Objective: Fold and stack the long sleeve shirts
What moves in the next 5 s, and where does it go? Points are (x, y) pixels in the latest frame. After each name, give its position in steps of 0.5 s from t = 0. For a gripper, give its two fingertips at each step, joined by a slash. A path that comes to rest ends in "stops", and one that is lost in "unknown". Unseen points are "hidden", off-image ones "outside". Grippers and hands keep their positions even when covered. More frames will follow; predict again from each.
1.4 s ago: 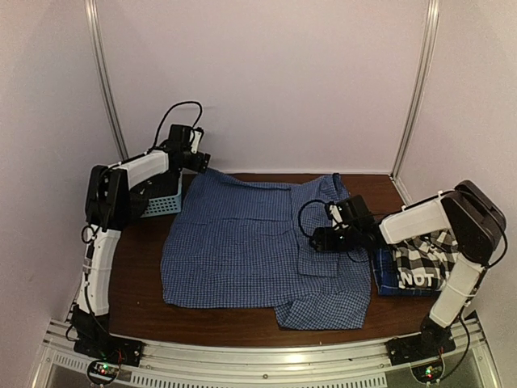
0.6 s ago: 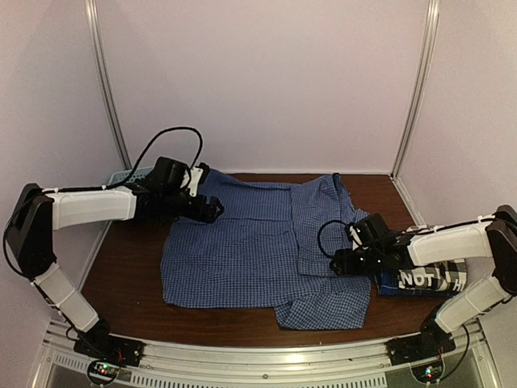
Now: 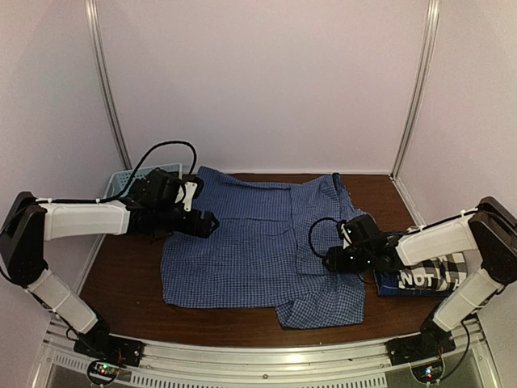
robot's left gripper: (194, 218)/(219, 225) (193, 218)/(219, 225) (194, 219)/(219, 225) (194, 220)/(219, 226) (193, 221)/(219, 227) (193, 223)/(218, 229) (193, 224)/(218, 230) (192, 223)/(217, 230) (189, 229)/(214, 236) (185, 250)/(208, 256) (180, 265)/(204, 270)
robot's right gripper: (322, 262)/(336, 263) (329, 277)/(348, 278) (321, 256)/(342, 257) (322, 257)/(338, 257) (325, 260)/(334, 261) (331, 258)/(331, 258) (334, 215)/(334, 215) (332, 168)/(332, 168) (334, 182)/(352, 185) (340, 223)/(360, 225) (341, 230)/(361, 232)

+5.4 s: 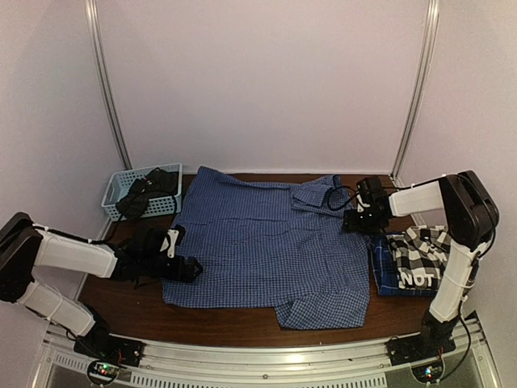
blue checkered long sleeve shirt: (267, 246) (267, 246) (267, 246) (267, 246) (267, 246) (267, 246) (266, 243) (265, 235) (266, 232) (267, 229) (267, 226)
robot's left gripper: (177, 265)/(202, 269) (170, 266)/(196, 269) (166, 256)/(192, 259) (177, 232)/(202, 234) (184, 236)/(207, 238) (178, 236)/(201, 242) (179, 240)/(198, 254) (200, 245)/(212, 270) (211, 274)/(218, 299) (201, 274)/(204, 284) (193, 271)/(193, 272)
robot's right gripper: (344, 226)/(364, 228) (349, 221)/(370, 222) (317, 253)/(340, 247) (305, 325)/(325, 307) (314, 336)/(331, 317) (323, 325)/(325, 323) (330, 301)/(330, 301) (337, 259)/(337, 259) (335, 253)/(335, 253) (337, 250)/(337, 250) (339, 250)/(339, 250)

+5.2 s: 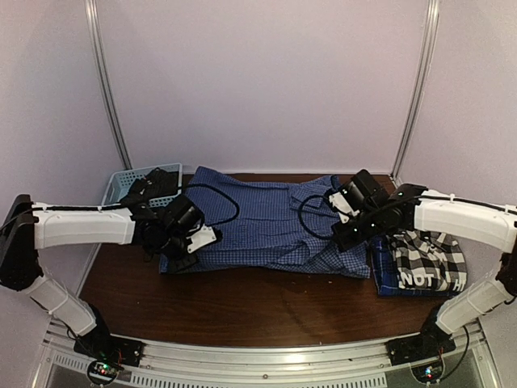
robot's left gripper: (190, 256)/(190, 257) (195, 234)/(196, 236) (184, 236)/(187, 242) (177, 236)/(180, 241) (184, 225)/(190, 231) (188, 229)/(199, 234) (183, 227)/(193, 230) (187, 230)/(193, 232) (191, 232)/(191, 232) (183, 219)/(183, 219) (177, 225)/(178, 225)
robot's right gripper: (336, 238)/(336, 238) (336, 222)/(336, 222) (335, 223)/(335, 223) (330, 213)/(330, 213) (334, 213)/(349, 207) (337, 228)/(352, 224) (333, 229)/(347, 225) (334, 233)/(347, 230) (334, 237)/(347, 233) stops

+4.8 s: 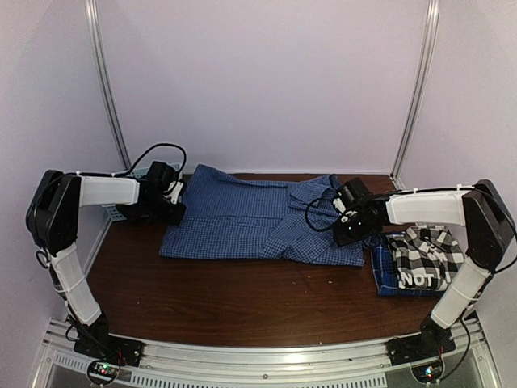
robot's left gripper: (178, 220)/(179, 220) (172, 227)/(183, 230) (169, 205)/(186, 209) (171, 206)/(188, 209) (174, 206)/(191, 210) (175, 206)/(192, 210) (175, 206)/(192, 210) (175, 206)/(192, 210) (174, 206)/(192, 210) (175, 208)/(192, 212) (182, 210)/(198, 212)
robot's right gripper: (335, 239)/(348, 235) (331, 242)/(345, 239) (318, 244)/(331, 247) (315, 242)/(326, 247) (314, 241)/(322, 245) (317, 237)/(317, 237) (323, 238)/(329, 242) (324, 244)/(332, 248) (322, 242)/(329, 245) (320, 238)/(324, 241) (319, 228)/(319, 228)

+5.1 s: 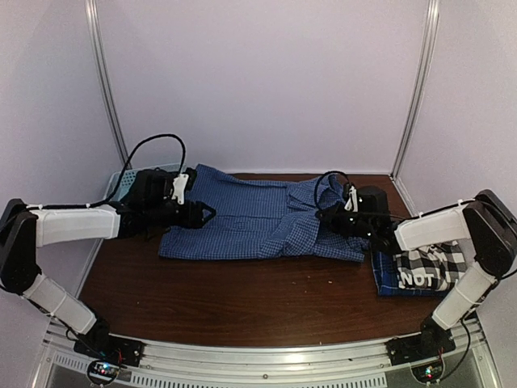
robot's left gripper: (201, 210)/(215, 213) (232, 241)/(244, 246) (239, 249)/(250, 257) (262, 258)/(271, 267) (274, 257)/(276, 260) (279, 240)/(280, 241) (285, 210)/(286, 210) (282, 213)/(283, 213) (279, 230)/(279, 230) (277, 236)/(277, 236) (272, 239)/(273, 240)
robot's right gripper: (317, 214)/(317, 214) (320, 202)/(320, 202) (318, 201)/(318, 201) (318, 198)/(318, 198) (318, 200)/(318, 200) (329, 209)/(329, 209) (333, 213)/(335, 215) (330, 216)/(338, 221) (306, 221)/(320, 219) (292, 247)/(304, 239) (294, 242)/(295, 242)

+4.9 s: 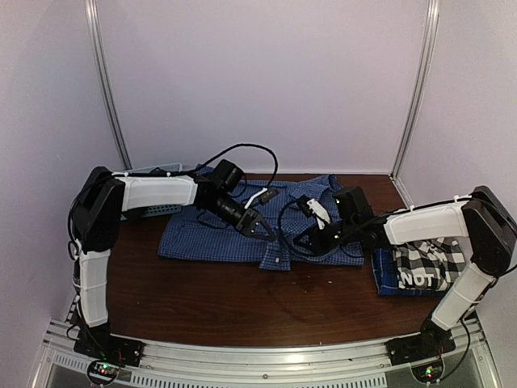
robot's left gripper: (274, 239)/(274, 239) (258, 250)/(263, 251) (263, 253)/(267, 255) (268, 256)/(268, 256) (284, 183)/(284, 183) (250, 220)/(250, 220) (234, 236)/(238, 234) (227, 248)/(233, 246) (233, 237)/(233, 237) (227, 222)/(227, 222) (212, 237)/(215, 234)
robot's right gripper: (294, 242)/(295, 241) (293, 243)/(293, 243) (292, 242)/(292, 242) (294, 238)/(295, 239) (317, 212)/(328, 213) (324, 222)/(336, 224) (323, 231)/(335, 233) (320, 237)/(332, 239) (320, 237)/(331, 239) (328, 232)/(341, 233) (329, 233)/(342, 233)

